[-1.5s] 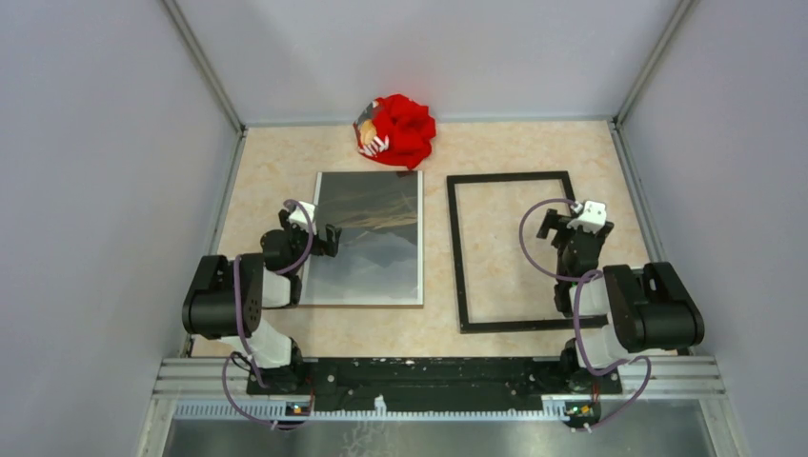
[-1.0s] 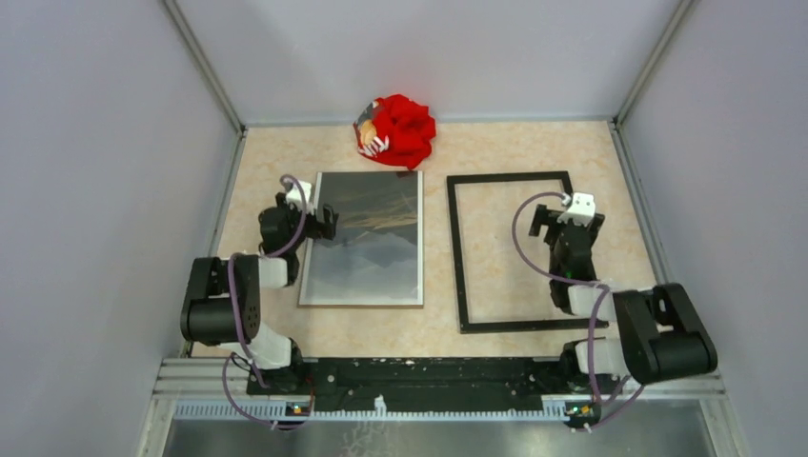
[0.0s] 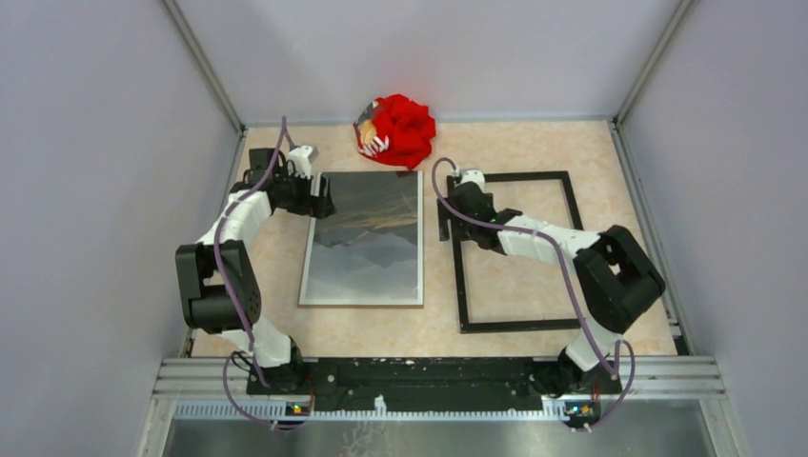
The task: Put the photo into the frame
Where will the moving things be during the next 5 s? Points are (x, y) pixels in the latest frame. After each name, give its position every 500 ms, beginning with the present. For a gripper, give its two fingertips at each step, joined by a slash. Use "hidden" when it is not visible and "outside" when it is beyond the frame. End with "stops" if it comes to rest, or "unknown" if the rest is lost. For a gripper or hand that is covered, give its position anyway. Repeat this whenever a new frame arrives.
wooden picture frame: (520, 249) (516, 247) (512, 245) (493, 234) (453, 214) (438, 208) (436, 204) (458, 203) (483, 202) (498, 203) (495, 211)
robot's left gripper: (307, 204)/(334, 210) (307, 215)/(333, 222) (312, 212)/(337, 222) (340, 217)/(359, 243) (354, 205)/(375, 226) (358, 200)/(380, 218) (372, 184)/(394, 205) (395, 171)/(418, 193) (388, 172)/(413, 194) (382, 177)/(408, 198) (379, 181)/(405, 202)
robot's right gripper: (445, 228)/(474, 225) (448, 239)/(466, 236) (454, 240)/(456, 240) (431, 217)/(435, 217) (403, 182)/(407, 183) (394, 164)/(397, 167) (426, 149)/(430, 159) (469, 136)/(479, 157) (483, 146)/(497, 165) (504, 172)/(523, 183) (528, 199)/(541, 204)

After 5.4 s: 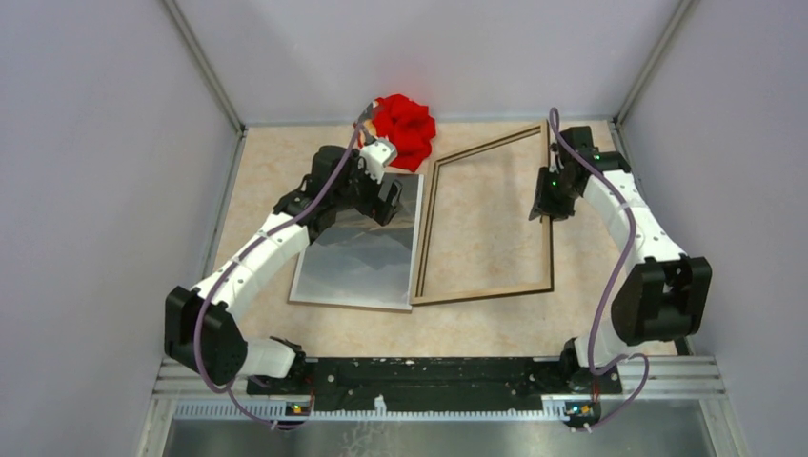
wooden picture frame: (486, 217) (481, 228) (478, 232) (478, 232) (484, 234) (491, 235) stops
landscape photo on backing board: (360, 237) (354, 237) (352, 237) (352, 237) (352, 237) (352, 237) (352, 237) (352, 237) (352, 237) (349, 237) (343, 235)
clear plastic sheet: (360, 237) (354, 237) (352, 237) (352, 237) (352, 237) (352, 237) (352, 237) (352, 237) (352, 237) (349, 237) (343, 235)
robot's left gripper: (374, 185)/(401, 206) (367, 186)/(394, 206) (360, 187)/(387, 206) (315, 185)/(344, 196) (274, 212)/(302, 217) (274, 223)/(302, 229) (272, 225)/(300, 233) (267, 206)/(295, 215) (261, 210)/(290, 219) (265, 222)/(293, 230) (252, 211)/(282, 217)
robot's right gripper: (532, 218)/(540, 220) (537, 241)/(545, 241) (539, 243)/(549, 242) (509, 208)/(540, 210) (413, 233)/(437, 231) (417, 233)/(431, 233) (425, 238)/(450, 238) (375, 200)/(407, 198) (377, 228)/(408, 227) (382, 233)/(413, 236) (374, 232)/(404, 236)

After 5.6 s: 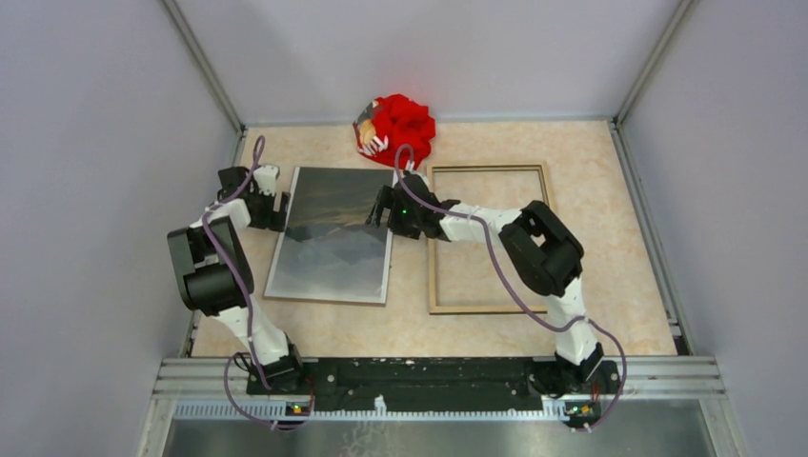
robot's right gripper: (366, 224)/(393, 232) (368, 221)/(392, 232) (370, 220)/(393, 232) (371, 221)/(394, 232) (371, 221)/(394, 233) (371, 222)/(393, 233) (371, 225)/(394, 236) (365, 232)/(392, 238) (362, 229)/(388, 234) (367, 220)/(393, 229) (376, 240)/(403, 246)

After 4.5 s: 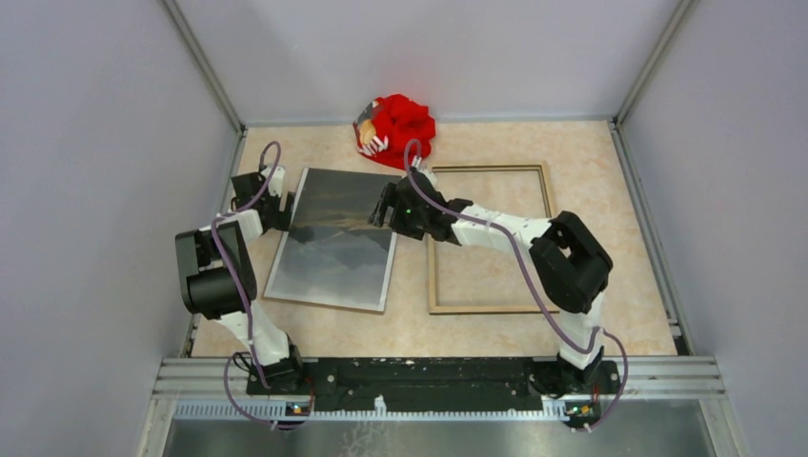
clear plastic sheet: (337, 237) (337, 237) (337, 238) (337, 239) (337, 240) (337, 240) (335, 235) (333, 230) (389, 220) (486, 208) (534, 222)
robot's left gripper: (254, 215)/(285, 221) (254, 215)/(285, 221) (254, 215)/(285, 221) (254, 215)/(285, 221) (254, 215)/(285, 221) (254, 215)/(285, 221) (251, 215)/(282, 221) (255, 215)/(285, 221) (260, 201)/(291, 208) (359, 199)/(383, 216) (414, 226)/(435, 242)
robot's right gripper: (369, 222)/(395, 230) (375, 240)/(403, 246) (369, 239)/(395, 246) (368, 240)/(394, 248) (367, 238)/(393, 244) (367, 234)/(392, 240) (360, 231)/(379, 238) (354, 221)/(360, 225) (386, 204)/(386, 204) (523, 160)/(523, 160) (568, 203)/(568, 203)

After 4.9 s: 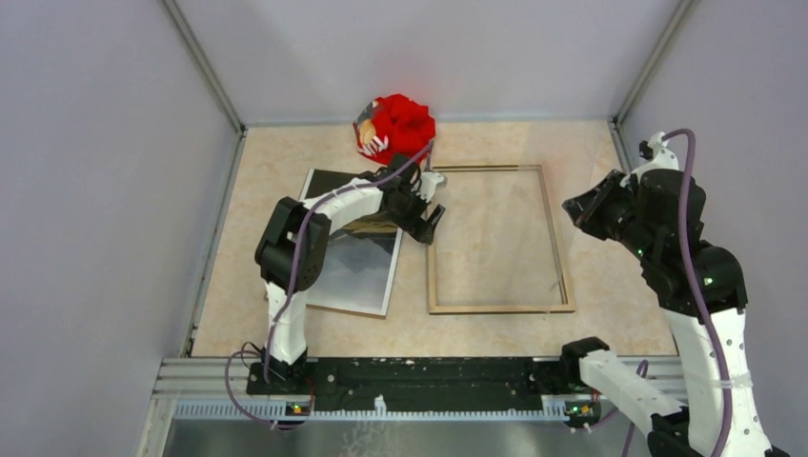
wooden picture frame: (494, 236) (492, 236) (483, 241) stops
clear plastic sheet: (535, 222) (525, 222) (507, 220) (487, 216) (468, 220) (471, 235) (474, 238) (477, 240) stops
robot's left gripper: (409, 224)/(430, 241) (424, 232)/(434, 240) (415, 233)/(422, 240) (396, 219)/(417, 238) (374, 201)/(392, 212) (376, 214)/(391, 223) (385, 225)/(399, 235) (388, 229)/(402, 240) (390, 231)/(404, 241) stops
robot's right gripper: (567, 201)/(567, 201) (556, 209)/(557, 209) (539, 207)/(539, 208) (523, 199)/(523, 199) (494, 183)/(494, 183) (497, 215)/(497, 215) (507, 220)/(508, 221) (518, 225)/(518, 225) (520, 227)/(521, 227) stops

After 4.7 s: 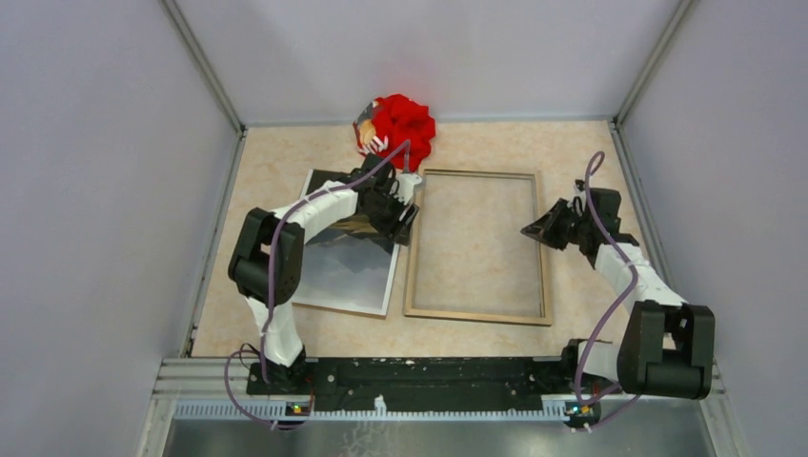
robot's right gripper: (524, 230)/(524, 230) (522, 228)/(522, 228) (519, 218)/(519, 219) (514, 217)/(514, 217) (505, 208)/(505, 208) (498, 204)/(498, 204) (502, 210)/(502, 210) (504, 222)/(505, 223) (499, 225)/(511, 236) (502, 228)/(522, 242) (502, 228)/(527, 241)

